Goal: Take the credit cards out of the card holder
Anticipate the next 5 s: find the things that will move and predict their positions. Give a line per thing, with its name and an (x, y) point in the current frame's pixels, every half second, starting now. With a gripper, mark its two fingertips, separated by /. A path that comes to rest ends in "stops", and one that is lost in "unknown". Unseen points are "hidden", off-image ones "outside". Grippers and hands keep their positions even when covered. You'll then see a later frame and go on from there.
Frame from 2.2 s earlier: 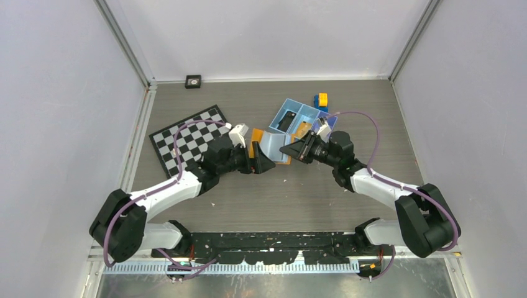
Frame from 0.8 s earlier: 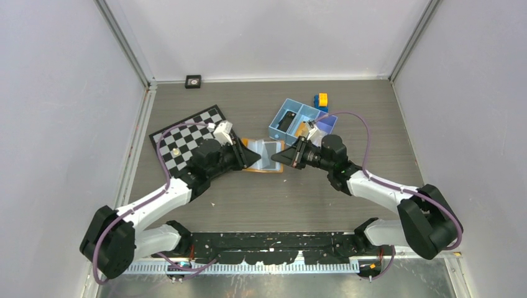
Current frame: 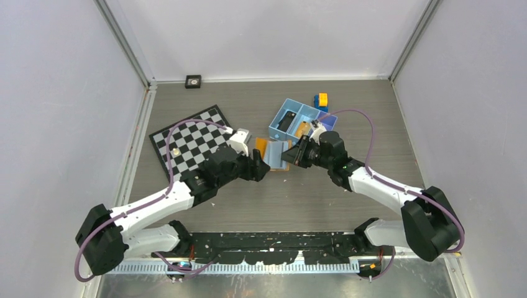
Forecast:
orange card holder: (273, 154) (277, 156) (274, 154) (271, 152) (269, 152) (267, 152) (265, 152) (262, 152) (260, 151) stops
dark credit card: (278, 154) (282, 156) (280, 154) (278, 152) (276, 151) (273, 151) (271, 151) (267, 151) (265, 151) stops
robot's left gripper: (255, 162)/(269, 166) (257, 158)/(279, 165) (241, 156)/(264, 158) (244, 160)/(263, 157) (242, 159)/(259, 154) (254, 156)/(266, 153) (260, 156)/(261, 156) (258, 155)/(258, 155) stops

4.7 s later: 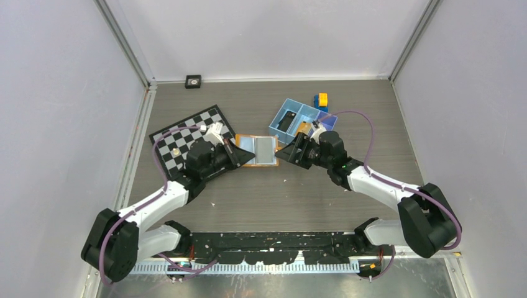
orange card holder: (257, 151) (258, 148) (260, 148) (260, 149) (259, 151) (259, 152) (262, 154) (264, 156) (266, 156) (267, 153) (270, 152)
dark credit card: (263, 150) (264, 147) (266, 147) (265, 149) (264, 150) (263, 152) (267, 153) (270, 154) (271, 154) (272, 152) (277, 150)
robot's left gripper: (253, 154)/(253, 154) (255, 152)/(255, 151) (256, 152)/(257, 152) (257, 154)/(257, 154) (257, 156)/(258, 156) (256, 157)/(257, 156) (260, 159)/(260, 158) (266, 161)/(267, 161) (269, 161)/(270, 161) (273, 157)/(273, 157) (273, 155)/(274, 155)
robot's right gripper: (276, 154)/(287, 159) (276, 152)/(279, 154) (275, 153)/(278, 154) (274, 153)/(275, 154) (273, 155)/(274, 156) (270, 157)/(273, 158) (266, 159)/(273, 160) (265, 161)/(272, 162) (266, 161)/(274, 162) (268, 157)/(278, 159) (271, 155)/(280, 157)

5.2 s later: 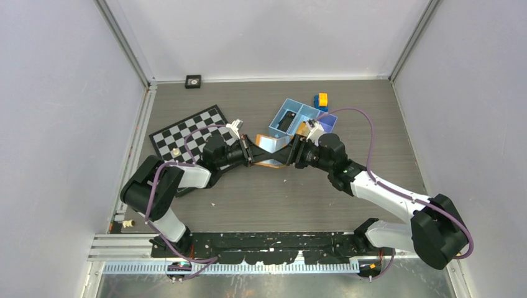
robot's right gripper: (272, 156)/(281, 157) (279, 153)/(284, 153) stops

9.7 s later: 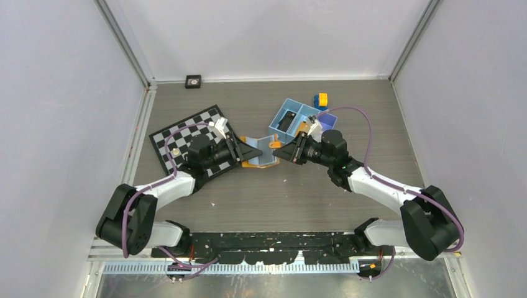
orange card holder: (260, 152) (259, 154) (258, 156) (258, 157) (258, 158) (260, 157) (261, 154) (268, 150) (271, 150) stops
robot's left gripper: (259, 155)/(262, 152) (261, 158)/(266, 155) (260, 160)/(268, 157) (260, 160)/(269, 157) (259, 159)/(267, 157) (259, 158)/(266, 155) (262, 154)/(267, 152) (252, 154)/(263, 150) (247, 158)/(260, 152) (255, 155)/(257, 154) (256, 156)/(257, 155)
robot's right gripper: (274, 153)/(275, 153) (271, 154)/(272, 155) (271, 157)/(272, 157) (271, 157)/(272, 157) (272, 158)/(273, 158) (273, 157)/(276, 158) (271, 158)/(274, 159) (275, 156)/(277, 156) (281, 154)/(283, 155) (280, 155)/(281, 155) (288, 151)/(297, 155)

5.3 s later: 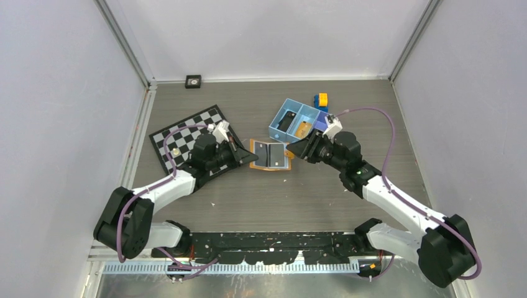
orange card holder: (270, 156) (276, 154) (277, 153) (278, 152) (279, 150) (279, 149) (278, 151) (270, 152) (260, 154) (250, 155) (243, 156)
dark credit card: (261, 154) (267, 151) (268, 151) (269, 150) (270, 149) (270, 148) (271, 149) (273, 150) (278, 141) (283, 132) (287, 126)
robot's left gripper: (256, 157)/(257, 156) (262, 155)/(263, 155) (264, 154)/(265, 153) (265, 154)/(265, 153) (265, 152)/(265, 152) (265, 151)/(265, 150) (265, 152)/(265, 151) (260, 150)/(260, 150) (249, 148)/(250, 148) (237, 154)/(238, 153) (236, 155)/(236, 155)
robot's right gripper: (287, 147)/(293, 148) (274, 155)/(277, 157) (274, 151)/(278, 153) (275, 148)/(278, 150) (278, 148)/(278, 148) (277, 145)/(277, 146) (277, 149)/(277, 149) (281, 149)/(281, 149) (289, 145)/(290, 145) (295, 133)/(295, 133) (292, 121)/(292, 121)

